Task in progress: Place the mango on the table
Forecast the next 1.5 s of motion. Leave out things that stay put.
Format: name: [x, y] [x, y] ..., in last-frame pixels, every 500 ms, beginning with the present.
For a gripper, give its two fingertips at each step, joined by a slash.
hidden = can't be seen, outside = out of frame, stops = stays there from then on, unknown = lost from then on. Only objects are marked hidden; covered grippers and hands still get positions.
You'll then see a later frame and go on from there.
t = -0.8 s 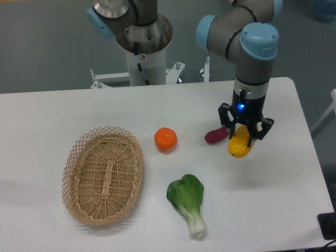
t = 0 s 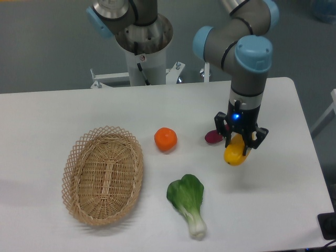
yellow mango: [237, 150] [232, 161] [222, 172] [219, 174]
gripper: [243, 151]/[231, 146] [239, 162]/[227, 157] [230, 174]/[218, 170] [225, 175]/[211, 171]

